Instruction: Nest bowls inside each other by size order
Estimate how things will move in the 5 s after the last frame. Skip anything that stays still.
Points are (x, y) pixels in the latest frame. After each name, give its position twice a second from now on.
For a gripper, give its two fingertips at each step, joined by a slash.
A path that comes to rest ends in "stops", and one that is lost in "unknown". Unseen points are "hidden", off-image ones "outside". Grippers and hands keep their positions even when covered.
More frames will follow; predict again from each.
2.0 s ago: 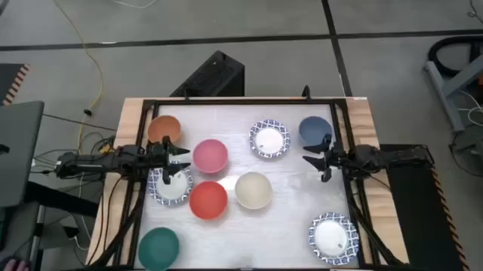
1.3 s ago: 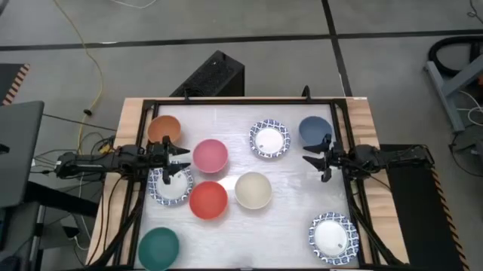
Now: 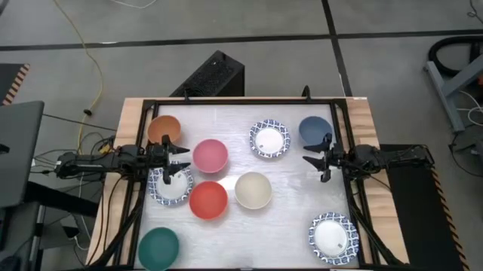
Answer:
blue-patterned paper bowl: (334, 239) (334, 239) (334, 239) (334, 239) (334, 239) (334, 239) (334, 239) (334, 243) (333, 245) (332, 244) (316, 241)
robot's left gripper: (190, 151)/(191, 163) (190, 151)/(190, 163) (186, 147)/(185, 159) (183, 146)/(182, 158) (183, 156)/(182, 167) stops
robot's right gripper: (301, 157)/(302, 147) (303, 154)/(303, 146) (308, 151)/(307, 143) (306, 151)/(306, 142) (311, 179)/(313, 171) (328, 204)/(328, 194) (325, 218)/(324, 207) (328, 221)/(328, 211) (326, 225)/(326, 215) (326, 225)/(326, 217) (319, 219)/(319, 219)

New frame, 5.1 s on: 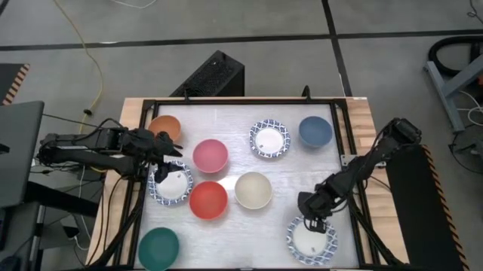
blue-patterned paper bowl: (312, 240) (285, 203) (275, 136) (269, 125) (271, 128) (270, 134) (269, 139) stops
robot's right gripper: (315, 218)/(315, 218) (299, 186)/(299, 185) (295, 130)/(295, 129) (288, 121)/(288, 121) (287, 123)/(287, 123) (285, 130)/(285, 130) (285, 133)/(289, 132) (284, 136)/(288, 135) (282, 141)/(286, 139) stops

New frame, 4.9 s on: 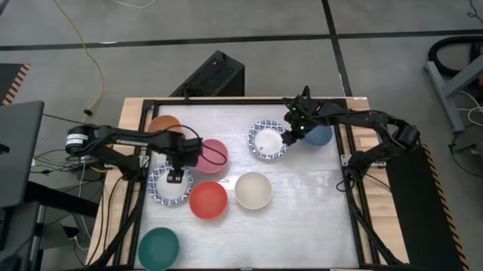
blue-patterned paper bowl: (171, 183) (171, 181) (174, 181) (177, 178) (184, 161) (205, 131) (227, 116) (232, 116) (229, 111) stops
robot's left gripper: (184, 163)/(182, 174) (182, 169)/(181, 170) (180, 167)/(180, 167) (179, 161)/(179, 162) (180, 145)/(180, 145) (202, 109)/(202, 109) (214, 92)/(214, 92) (215, 97)/(215, 97) (212, 99)/(212, 99) (215, 97)/(215, 97) (217, 99)/(217, 99)
robot's right gripper: (282, 142)/(285, 140) (281, 144)/(284, 142) (280, 143)/(283, 141) (279, 143)/(282, 140) (270, 138)/(273, 135) (258, 127)/(260, 122) (264, 112)/(267, 106) (271, 120)/(274, 113) (258, 125)/(261, 116) (252, 124)/(256, 111) (253, 119)/(258, 107)

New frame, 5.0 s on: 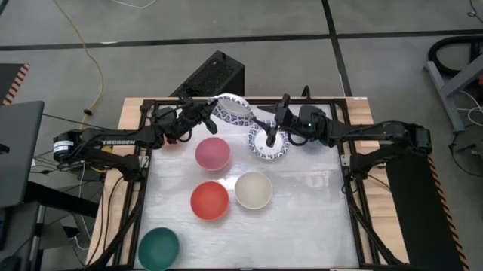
blue-patterned paper bowl: (232, 110) (233, 109) (242, 108) (251, 108) (272, 115) (282, 114) (285, 124) (279, 135) (275, 134) (271, 135) (267, 134)
robot's left gripper: (217, 99)/(217, 99) (217, 99)/(217, 99) (218, 104)/(221, 108) (216, 106)/(225, 119) (218, 111)/(226, 124) (218, 114)/(225, 127) stops
robot's right gripper: (253, 119)/(258, 107) (255, 116)/(256, 112) (256, 113)/(256, 113) (268, 111)/(268, 111) (284, 117)/(284, 117) (305, 117)/(305, 117) (300, 133)/(300, 133) (296, 142)/(296, 142) (291, 143)/(291, 143) (285, 141)/(285, 141) (281, 142)/(281, 142)

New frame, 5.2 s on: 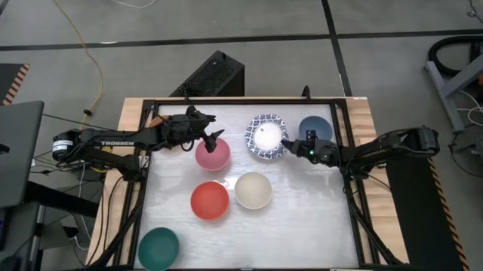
orange bowl: (165, 131) (165, 131) (165, 131) (165, 131) (165, 131) (165, 131) (165, 131) (165, 131) (165, 131) (166, 129) (182, 121)
robot's left gripper: (217, 117)/(224, 129) (216, 117)/(224, 130) (215, 119)/(223, 132) (216, 121)/(223, 134) (216, 123)/(223, 136) (199, 127)/(205, 140) (177, 129)/(186, 141) (170, 133)/(178, 143) (175, 137)/(179, 143) (177, 142)/(177, 142) (191, 137)/(191, 137)
robot's right gripper: (281, 141)/(281, 141) (279, 145)/(282, 145) (280, 150)/(284, 149) (282, 150)/(286, 149) (286, 157)/(290, 155) (287, 165)/(288, 161) (288, 157)/(289, 152) (289, 158)/(290, 153) (289, 158)/(290, 153) (289, 161)/(290, 156) (289, 154)/(291, 149)

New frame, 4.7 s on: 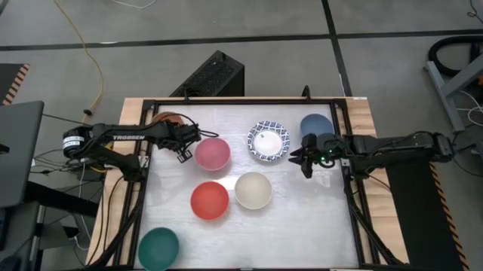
orange bowl: (168, 127) (192, 117) (216, 117) (233, 115) (240, 113) (242, 113) (243, 113) (253, 118) (263, 122) (272, 127) (271, 130)
robot's left gripper: (179, 141)/(179, 141) (200, 135)/(200, 135) (218, 132)/(218, 132) (232, 130)/(232, 130) (235, 119)/(235, 119) (237, 121)/(237, 121) (239, 124)/(239, 124) (246, 132)/(244, 134) (249, 133)/(247, 138) (244, 145)/(246, 158) (223, 145)/(223, 159)
robot's right gripper: (289, 160)/(290, 154) (288, 151)/(291, 147) (287, 120)/(291, 116) (280, 117)/(285, 114) (265, 117)/(271, 111) (256, 111)/(265, 102) (257, 108)/(261, 105) (260, 110)/(260, 109) (276, 106)/(276, 106) (279, 121)/(279, 120) (277, 128)/(278, 128)

